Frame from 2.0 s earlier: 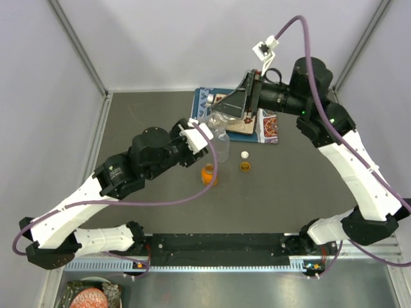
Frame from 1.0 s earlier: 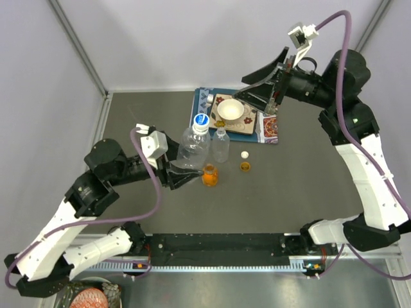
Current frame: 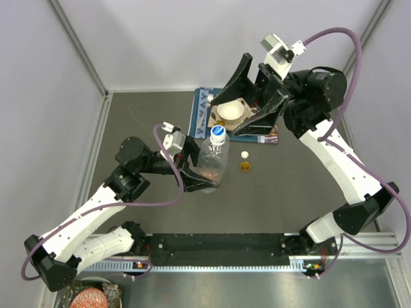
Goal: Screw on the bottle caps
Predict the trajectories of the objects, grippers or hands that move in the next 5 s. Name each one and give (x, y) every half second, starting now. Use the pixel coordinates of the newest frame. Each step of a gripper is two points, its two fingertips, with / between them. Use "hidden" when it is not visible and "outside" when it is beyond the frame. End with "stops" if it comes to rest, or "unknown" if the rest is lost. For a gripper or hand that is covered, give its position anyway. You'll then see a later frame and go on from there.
clear bottle with blue-and-white cap: (213, 160) (212, 156) (211, 152) (211, 149) (210, 147) (208, 144) (207, 143) (205, 143) (204, 143) stops
robot's left gripper: (222, 167)/(219, 184) (221, 161)/(221, 177) (220, 157)/(221, 173) (220, 156)/(221, 172) (218, 154)/(220, 170) (216, 153)/(219, 168) (214, 150)/(217, 166) (213, 150)/(216, 165) (213, 149)/(216, 165) (211, 150)/(214, 165) (209, 150)/(213, 165)
robot's right gripper: (231, 132)/(212, 104) (220, 134)/(204, 113) (215, 134)/(202, 116) (214, 131)/(204, 116) (210, 127)/(205, 120) (208, 125)/(204, 118) (206, 118)/(203, 111) (205, 118)/(202, 111) (203, 119)/(200, 113) stops

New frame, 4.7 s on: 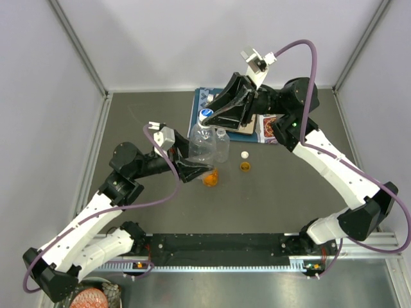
clear bottle with blue-and-white cap: (202, 144) (201, 139) (199, 134) (196, 132) (193, 130) (190, 128) (189, 128) (190, 130) (192, 136) (196, 145) (199, 155)
robot's left gripper: (210, 150)/(213, 165) (207, 148)/(212, 162) (202, 143)/(210, 155) (202, 142)/(209, 155) (194, 138)/(204, 149) (189, 136)/(200, 146) (188, 135)/(199, 145) (193, 136)/(203, 147) (201, 143)/(208, 158) (209, 159)/(210, 176) (209, 161)/(210, 178)
robot's right gripper: (202, 120)/(199, 113) (201, 117)/(199, 111) (199, 112)/(200, 106) (197, 112)/(197, 106) (188, 111)/(191, 106) (185, 107)/(190, 103) (178, 108)/(191, 102) (184, 120)/(202, 109) (203, 131)/(213, 111) (209, 140)/(200, 117) (209, 140)/(195, 119)

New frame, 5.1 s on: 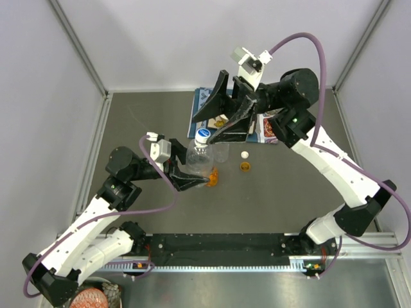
clear bottle with blue-and-white cap: (200, 158) (199, 157) (199, 154) (198, 149) (196, 145) (196, 143) (194, 140) (191, 136) (186, 130) (179, 125) (178, 125)
robot's left gripper: (209, 161)/(210, 178) (209, 160)/(210, 178) (208, 157)/(210, 174) (206, 153)/(209, 169) (204, 148)/(209, 164) (201, 145)/(208, 160) (200, 144)/(207, 159) (195, 142)/(204, 154) (188, 138)/(198, 148) (177, 136)/(189, 145) (175, 130)/(188, 138)
robot's right gripper: (206, 140)/(193, 121) (199, 140)/(190, 127) (196, 135)/(191, 128) (194, 131)/(190, 125) (193, 127)/(190, 121) (192, 124)/(191, 117) (190, 124)/(189, 117) (188, 118)/(189, 111) (179, 110)/(184, 105) (177, 107)/(184, 104) (169, 115)/(186, 108)

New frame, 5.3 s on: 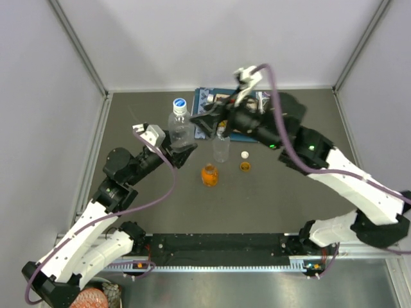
clear bottle with blue-and-white cap: (181, 127) (193, 148) (199, 159) (199, 159) (198, 159) (195, 148) (185, 132) (177, 123) (182, 135) (193, 155) (197, 164)
robot's left gripper: (186, 133)/(197, 144) (208, 161)/(209, 177) (209, 163)/(209, 180) (209, 163)/(209, 180) (208, 163)/(208, 180) (205, 155)/(208, 171) (183, 135)/(194, 145) (174, 131)/(187, 140) (196, 142)/(203, 156) (208, 166)/(207, 182) (208, 167)/(207, 184)
robot's right gripper: (191, 117)/(205, 106) (204, 134)/(198, 112) (202, 147)/(192, 127) (196, 143)/(188, 126) (194, 141)/(188, 127) (190, 133)/(188, 126) (180, 110)/(185, 105) (173, 107)/(184, 103) (202, 109)/(219, 90) (194, 148)/(186, 120) (197, 156)/(185, 134)

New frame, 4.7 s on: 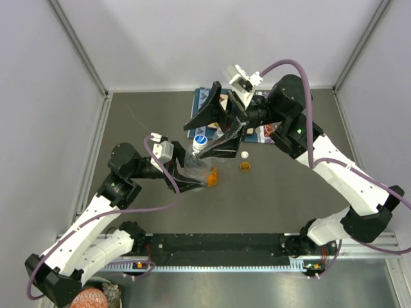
clear bottle with blue-and-white cap: (197, 164) (197, 163) (197, 162) (194, 151) (185, 133) (177, 127) (185, 135) (191, 145) (193, 151) (193, 151) (191, 146)
robot's left gripper: (208, 167)/(207, 184) (208, 167)/(207, 183) (208, 166)/(207, 183) (202, 151)/(206, 167) (183, 137)/(194, 148) (173, 134)/(186, 142) (188, 137)/(197, 149) (201, 153)/(205, 168) (202, 154)/(205, 170) (202, 154)/(205, 170) (199, 151)/(204, 165)
robot's right gripper: (196, 154)/(185, 128) (195, 155)/(184, 135) (189, 148)/(185, 140) (186, 133)/(185, 125) (179, 113)/(185, 108) (168, 103)/(178, 99) (205, 110)/(219, 90) (192, 138)/(186, 116) (194, 137)/(186, 121) (189, 130)/(186, 125) (187, 127)/(185, 122)

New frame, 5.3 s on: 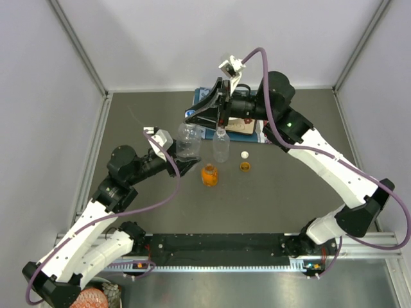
clear bottle with blue-and-white cap: (188, 138) (180, 131) (175, 127) (182, 136) (186, 142) (184, 143) (181, 150) (167, 143) (152, 135) (142, 130) (148, 135)
robot's left gripper: (192, 145)/(200, 157) (179, 136)/(191, 145) (178, 135)/(190, 144) (188, 141)/(197, 153) (193, 146)/(200, 160) (193, 147)/(200, 161) (174, 145)/(191, 165) (73, 131)/(108, 138) (72, 135)/(107, 140) (76, 136)/(110, 140) (77, 136)/(110, 140)
robot's right gripper: (184, 119)/(185, 114) (167, 105)/(173, 102) (161, 116)/(179, 105) (196, 113)/(203, 97) (180, 129)/(181, 121) (178, 129)/(179, 121) (170, 137)/(171, 128) (141, 131)/(144, 126) (129, 119)/(134, 115) (132, 120)/(137, 115) (135, 124)/(140, 119)

